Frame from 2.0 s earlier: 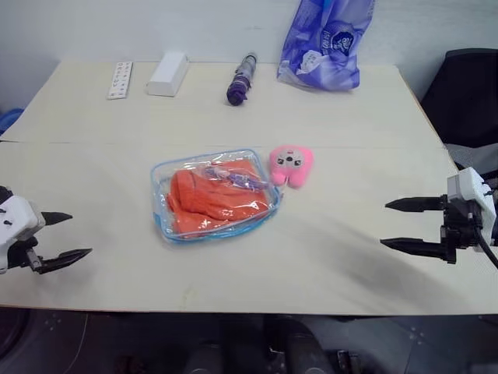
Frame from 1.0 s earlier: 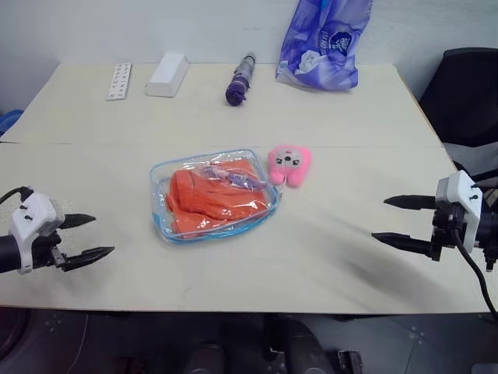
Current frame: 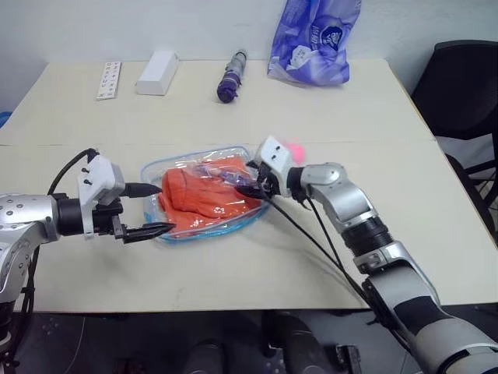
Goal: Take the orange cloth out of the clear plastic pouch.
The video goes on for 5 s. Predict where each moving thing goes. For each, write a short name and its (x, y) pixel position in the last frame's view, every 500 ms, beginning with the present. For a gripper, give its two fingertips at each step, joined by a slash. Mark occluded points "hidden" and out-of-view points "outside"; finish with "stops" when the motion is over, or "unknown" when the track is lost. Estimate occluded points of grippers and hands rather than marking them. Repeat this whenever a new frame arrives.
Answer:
pink plush toy: (283, 161) (282, 162) (281, 162) (279, 162) (282, 161) (289, 164) (276, 228) (249, 238) (250, 242) (246, 247) (232, 242)
purple item in clear wrapper: (228, 175) (302, 195) (376, 216) (416, 219) (433, 221) stops
left gripper: (162, 190)/(177, 225) (197, 188)/(207, 225) (233, 186)/(238, 225) (243, 184)/(246, 223) (213, 166)/(225, 205) (212, 168)/(224, 207) (236, 172)/(241, 211) (246, 195)/(244, 234) (251, 223)/(246, 257) (234, 239)/(237, 253) (220, 244)/(221, 247)
right gripper: (245, 164)/(234, 188) (314, 193)/(306, 208) (382, 221)/(378, 228) (420, 196)/(412, 196) (289, 148)/(277, 161) (294, 160)/(292, 163) (279, 223)/(278, 226) (253, 230)/(251, 240) (266, 218)/(263, 249) (281, 189)/(282, 217) (263, 198)/(267, 206)

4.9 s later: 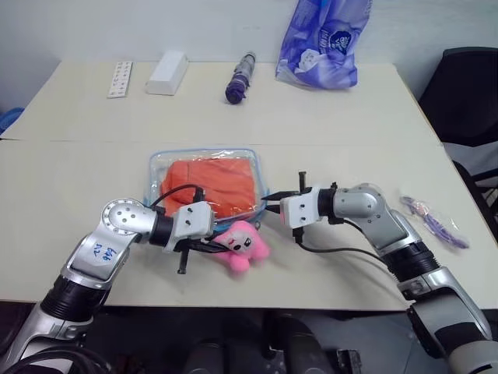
clear plastic pouch with blue trim: (206, 191) (219, 178) (238, 179) (249, 180) (251, 181) (248, 181) (253, 181) (258, 181) stops
orange cloth: (208, 190) (220, 180) (238, 180) (249, 180) (251, 181) (248, 182) (253, 182) (258, 182) stops
pink plush toy: (242, 245) (194, 231) (151, 197) (126, 176) (139, 185) (159, 192) (165, 195) stops
left gripper: (229, 246)/(230, 250) (184, 233)/(185, 237) (145, 201)/(145, 204) (120, 181)/(121, 183) (132, 188)/(132, 191) (116, 145)/(135, 175) (207, 162)/(204, 199) (227, 186)/(219, 213) (224, 200)/(223, 203) (231, 186)/(225, 206) (233, 195)/(230, 204)
right gripper: (261, 199)/(265, 207) (272, 197)/(275, 201) (288, 204)/(290, 208) (300, 208)/(301, 212) (300, 205)/(302, 214) (335, 211)/(327, 252) (331, 213)/(320, 253) (328, 219)/(315, 256) stops

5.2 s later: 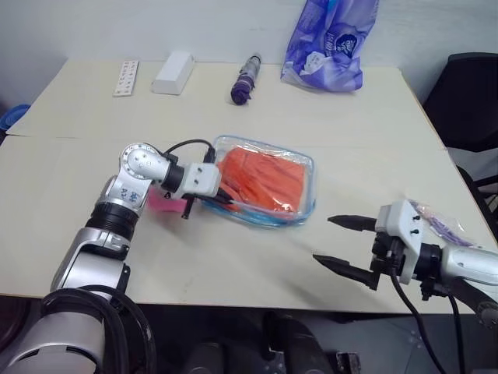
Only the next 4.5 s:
clear plastic pouch with blue trim: (259, 182) (272, 179) (280, 175) (281, 175) (283, 174) (269, 171) (255, 169) (236, 170) (242, 174) (238, 177)
orange cloth: (259, 182) (269, 179) (277, 175) (278, 175) (280, 172) (301, 199) (322, 226) (345, 213) (343, 193) (344, 194)
pink plush toy: (167, 196) (173, 196) (178, 196) (181, 197) (186, 197) (186, 198) (185, 199) (169, 205) stops
left gripper: (233, 199)/(233, 203) (253, 181)/(254, 185) (268, 174)/(268, 178) (271, 173)/(272, 178) (274, 171)/(275, 175) (257, 170)/(258, 173) (241, 169)/(241, 172) (217, 193)/(218, 199) (209, 197)/(214, 216) (157, 172)/(170, 205)
right gripper: (327, 219)/(312, 255) (299, 202)/(283, 230) (280, 187)/(262, 207) (283, 187)/(269, 203) (272, 188)/(270, 191) (306, 214)/(305, 218) (340, 240)/(340, 244) (369, 224)/(366, 230) (376, 207)/(363, 226) (438, 230)/(413, 256)

